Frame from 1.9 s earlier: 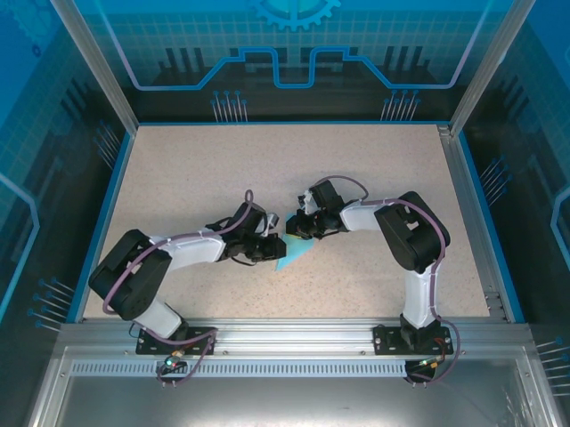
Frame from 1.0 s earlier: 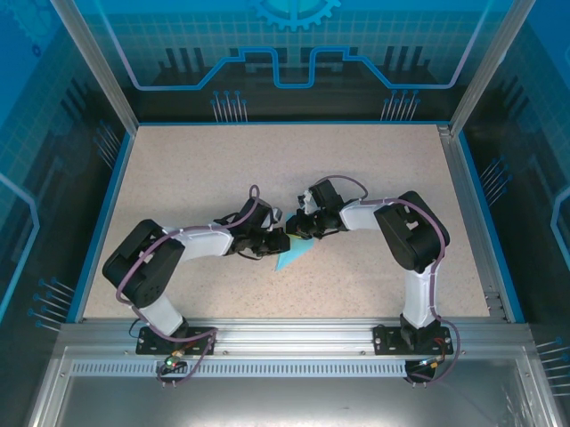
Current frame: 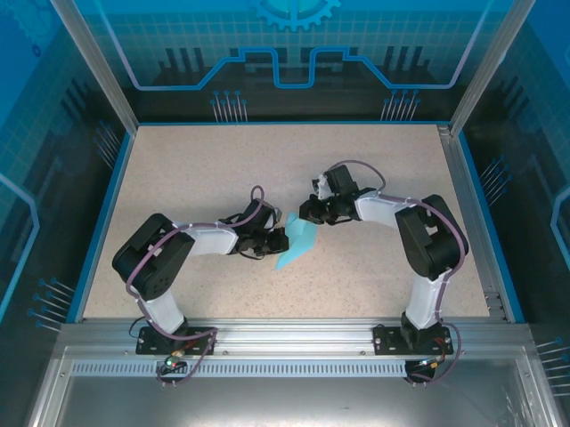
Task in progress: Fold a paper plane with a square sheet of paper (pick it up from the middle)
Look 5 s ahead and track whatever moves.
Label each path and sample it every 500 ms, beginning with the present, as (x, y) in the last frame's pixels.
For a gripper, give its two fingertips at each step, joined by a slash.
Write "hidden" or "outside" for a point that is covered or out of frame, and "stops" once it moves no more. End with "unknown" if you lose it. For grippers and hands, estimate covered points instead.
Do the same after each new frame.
robot's right gripper: (299, 217)/(300, 217) (292, 235)/(292, 235) (300, 226)/(300, 226) (306, 219)/(307, 219) (315, 210)/(316, 211) (314, 201)/(315, 202) (304, 222)/(305, 222) (318, 210)/(319, 210) (300, 211)/(300, 211) (299, 230)/(299, 230) (299, 230)/(299, 230)

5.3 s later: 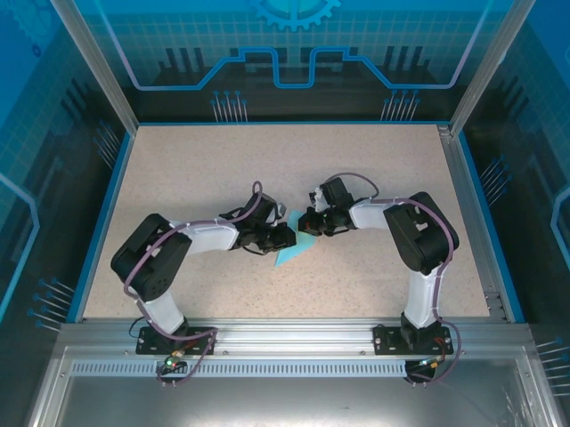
robot's left gripper: (292, 244)/(295, 243) (287, 253)/(290, 252) (288, 252)/(289, 252) (288, 252)/(289, 252) (286, 253)/(288, 253) (280, 259)/(282, 259) (270, 268)/(272, 267) (280, 248)/(283, 248) (285, 250)/(287, 250) stops

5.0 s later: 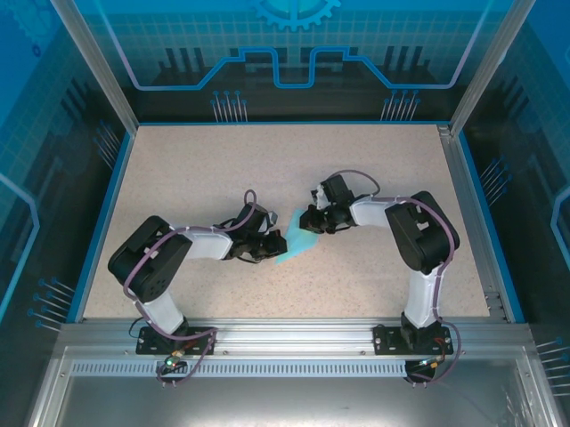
light blue folded paper: (299, 234) (300, 234) (298, 235) (297, 235) (297, 235) (297, 235) (296, 236) (294, 235) (293, 232) (300, 220) (315, 216)
robot's left gripper: (285, 250)/(285, 250) (285, 250)/(285, 250) (282, 253)/(285, 252) (280, 230)/(289, 228) (280, 230)/(290, 229) (279, 234)/(288, 232) (281, 239)/(287, 238) (281, 239)/(285, 238) (278, 237)/(282, 235) (272, 222)/(278, 219) (260, 222)/(269, 218)
robot's right gripper: (301, 227)/(302, 227) (309, 217)/(310, 217) (318, 205)/(326, 208) (313, 231)/(324, 237) (310, 238)/(322, 244) (305, 243)/(315, 249) (303, 241)/(313, 248) (295, 230)/(304, 237) (294, 228)/(299, 232) (303, 217)/(303, 217) (316, 213)/(317, 213)

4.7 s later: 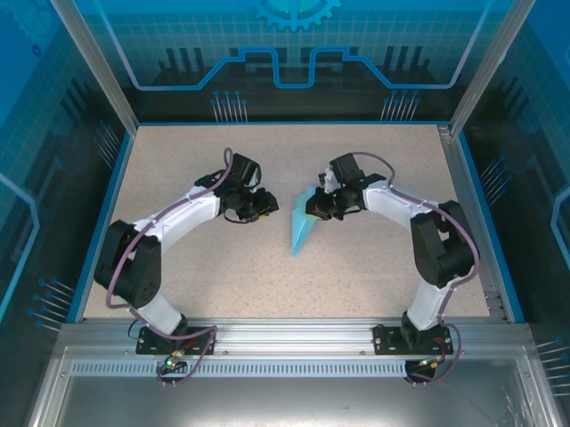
light blue folded paper: (305, 215) (322, 216) (322, 226) (312, 229) (303, 232) (302, 233) (304, 234) (304, 234) (306, 233) (308, 230) (308, 227)
robot's left gripper: (267, 214)/(275, 210) (258, 229)/(266, 225) (243, 227)/(250, 223) (241, 227)/(249, 222) (256, 230)/(264, 225) (271, 229)/(278, 223) (277, 234)/(286, 228) (284, 237)/(293, 231) (294, 228)/(299, 224) (297, 224)/(298, 223) (296, 219)/(297, 219)
robot's right gripper: (306, 214)/(307, 214) (321, 212)/(323, 212) (321, 219)/(323, 219) (280, 235)/(301, 229) (313, 233)/(317, 234) (305, 237)/(308, 238) (312, 239)/(315, 241) (313, 238)/(315, 240) (313, 238)/(316, 240) (319, 226)/(328, 231) (300, 251)/(313, 245)

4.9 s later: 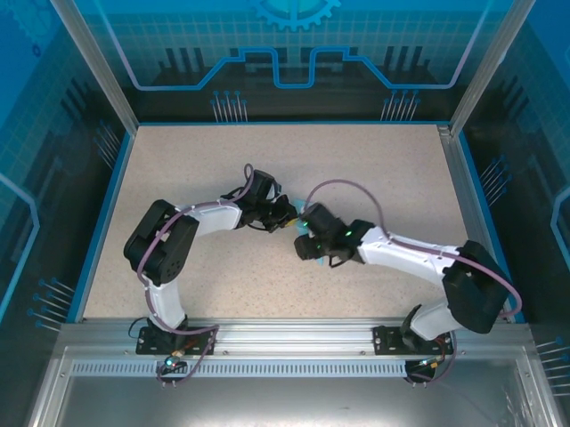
light blue folded paper: (308, 227) (308, 226) (308, 226) (308, 226) (307, 226) (307, 227) (306, 227) (306, 227) (305, 227) (305, 227) (296, 230)
robot's left gripper: (297, 219)/(297, 218) (296, 219)/(296, 219) (296, 218)/(296, 218) (296, 218)/(296, 218) (295, 220)/(296, 219) (295, 220)/(295, 220) (294, 220)/(295, 220) (294, 220)/(295, 220) (294, 221)/(294, 220) (290, 220)/(294, 216) (272, 218)/(282, 210)

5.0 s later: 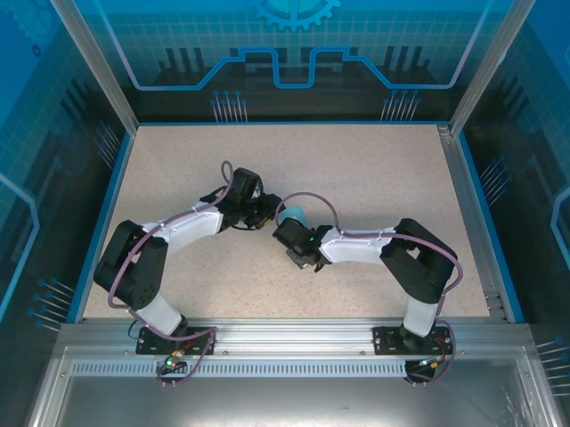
robot's left gripper: (272, 217)/(282, 210) (271, 225)/(283, 216) (277, 225)/(286, 218) (279, 225)/(281, 223) (271, 221)/(279, 215) (269, 223)/(279, 217) (267, 230)/(278, 222) (272, 227)/(281, 220) (272, 226)/(274, 224) stops
robot's right gripper: (305, 246)/(306, 246) (303, 246)/(303, 246) (301, 247)/(302, 246) (301, 247)/(302, 246) (302, 245)/(303, 244) (295, 251)/(297, 250) (294, 250)/(297, 249) (292, 250)/(297, 248) (289, 249)/(295, 245) (289, 245)/(294, 241) (291, 243)/(294, 241)

